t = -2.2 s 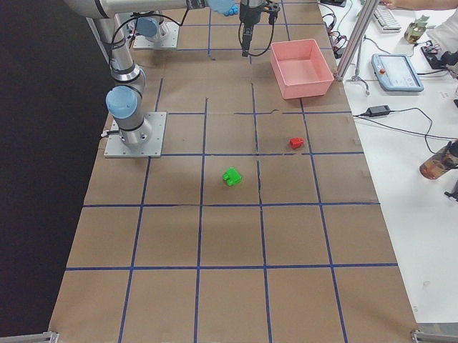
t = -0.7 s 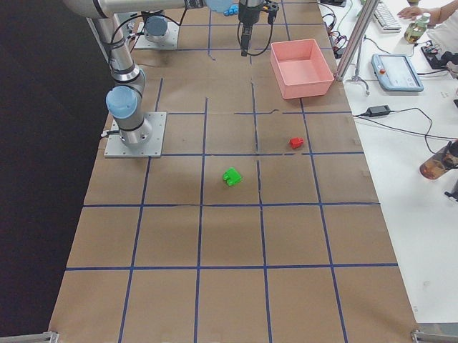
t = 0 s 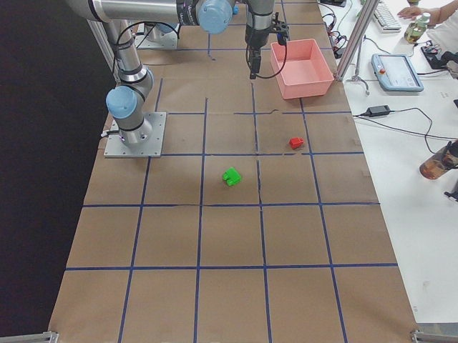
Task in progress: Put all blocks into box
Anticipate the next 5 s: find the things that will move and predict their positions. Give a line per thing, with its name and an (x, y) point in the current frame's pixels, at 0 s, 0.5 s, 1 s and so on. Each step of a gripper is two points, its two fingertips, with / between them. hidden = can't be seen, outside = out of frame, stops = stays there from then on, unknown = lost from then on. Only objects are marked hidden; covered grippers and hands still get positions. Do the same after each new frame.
green block: (232, 177) (232, 177) (232, 177) (232, 177) (232, 177) (232, 177) (232, 177) (232, 177) (247, 167) (264, 152) (278, 119)
blue block: (230, 9) hidden hidden hidden (230, 9) (236, 7) (243, 5) (270, 4) (290, 16) (305, 31) (302, 44)
robot's left gripper: outside (237, 1)/(241, 8) (233, 6)/(236, 13) (228, 7)/(232, 15) (229, 8)/(231, 14) (235, 7)/(236, 8) (243, 5)/(243, 5) (264, 2)/(264, 2) (295, 11)/(295, 11) (305, 37)/(305, 37) (302, 40)/(300, 46)
robot's right gripper: (252, 59)/(252, 75) (247, 87)/(253, 105) (231, 120)/(243, 139) (226, 149)/(237, 167) (224, 163)/(234, 180) (225, 168)/(235, 185) (225, 169)/(234, 186) (226, 172)/(233, 184) (238, 167)/(245, 180) (267, 140)/(273, 154) (284, 111)/(288, 125)

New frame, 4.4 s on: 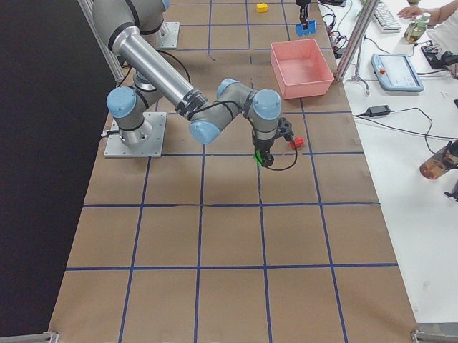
green block: (262, 157) (276, 125) (290, 92) (299, 69) (292, 72) (292, 73) (292, 74) hidden hidden hidden (292, 74)
blue block: (306, 29) (302, 42) (299, 55) (297, 65) (298, 64) hidden hidden hidden (298, 64) stops
yellow block: (262, 8) (262, 8) (262, 8) (262, 8) (262, 8) (262, 8) (262, 8) (269, 5) (277, 7) (284, 28) (289, 48)
robot's left gripper: (305, 33)/(305, 33) (303, 42)/(301, 46) (297, 15)/(297, 25) outside/(279, 4) outside/(266, 4) (261, 2)/(263, 9) (260, 6)/(262, 11) (265, 4)/(267, 9) (282, 5)/(282, 10) (296, 24)/(293, 30) (293, 41)/(288, 48)
robot's right gripper: (263, 145)/(269, 159) (282, 114)/(286, 128) (294, 89)/(296, 102) (299, 61)/(299, 72) (294, 54)/(294, 66) (297, 53)/(297, 68) (308, 68)/(310, 84) (308, 104)/(315, 119) (300, 130)/(307, 146) (294, 137)/(299, 151) (298, 141)/(301, 148)

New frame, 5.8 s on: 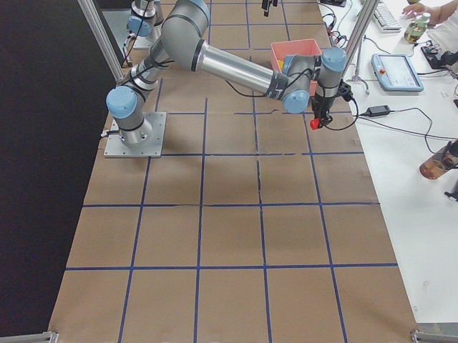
red block: (316, 124) (310, 102) (304, 81) (299, 59) (298, 57) hidden hidden hidden hidden hidden hidden
robot's left gripper: (273, 6)/(266, 14) outside outside stops
robot's right gripper: (317, 120)/(320, 125) (317, 79)/(320, 84) (303, 57)/(305, 62) (300, 58)/(302, 66) (301, 55)/(303, 67) (301, 55)/(305, 67) (303, 60)/(311, 71) (304, 63)/(311, 75) (280, 56)/(285, 69) (249, 47)/(249, 61) (244, 43)/(243, 57)

